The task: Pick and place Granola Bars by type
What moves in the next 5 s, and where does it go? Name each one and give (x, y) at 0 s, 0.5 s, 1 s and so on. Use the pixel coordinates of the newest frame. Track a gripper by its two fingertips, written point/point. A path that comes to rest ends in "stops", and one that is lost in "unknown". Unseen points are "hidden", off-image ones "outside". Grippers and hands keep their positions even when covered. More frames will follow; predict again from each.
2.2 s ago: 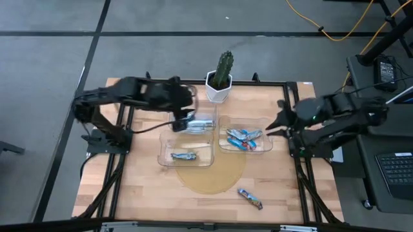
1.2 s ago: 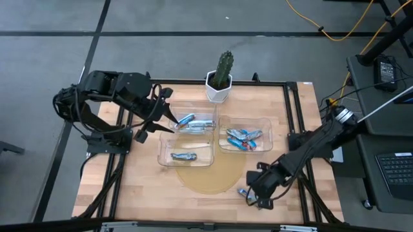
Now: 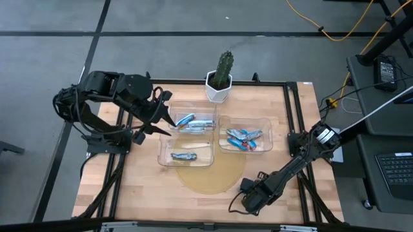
blue and yellow granola bar: hidden hidden (244, 128) (236, 121) (233, 113) (232, 112) (222, 108) (194, 108) (173, 121) hidden hidden
robot's left gripper: (176, 128)/(171, 135) (176, 130)/(171, 138) (193, 136)/(189, 143) (216, 119)/(213, 128) (227, 107)/(224, 123) (237, 108)/(236, 119) (236, 111)/(236, 113) (206, 107)/(206, 107) (182, 128)/(182, 129) (191, 148)/(191, 149) (190, 151)/(189, 153)
robot's right gripper: (252, 199)/(255, 193) (253, 188)/(254, 186) (252, 142)/(252, 140) (235, 125)/(235, 123) (229, 115)/(229, 113) (228, 115)/(228, 113) (229, 116)/(228, 111) (254, 111)/(254, 101) (255, 114)/(255, 105) (253, 121)/(252, 111) (253, 124)/(252, 115)

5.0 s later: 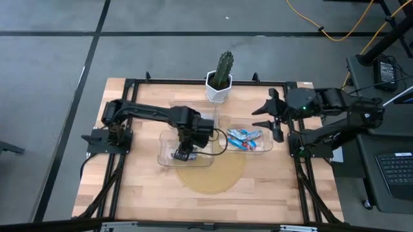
robot's left gripper: (190, 150)/(189, 152) (187, 141)/(185, 147) (160, 109)/(159, 115) (162, 128)/(161, 129) (162, 126)/(162, 127) (164, 130)/(164, 130) stops
robot's right gripper: (253, 124)/(252, 115) (261, 124)/(261, 115) (277, 109)/(278, 103) (265, 128)/(265, 128) (272, 123)/(272, 123) (268, 136)/(268, 136) (269, 154)/(269, 154) (260, 134)/(259, 134) stops

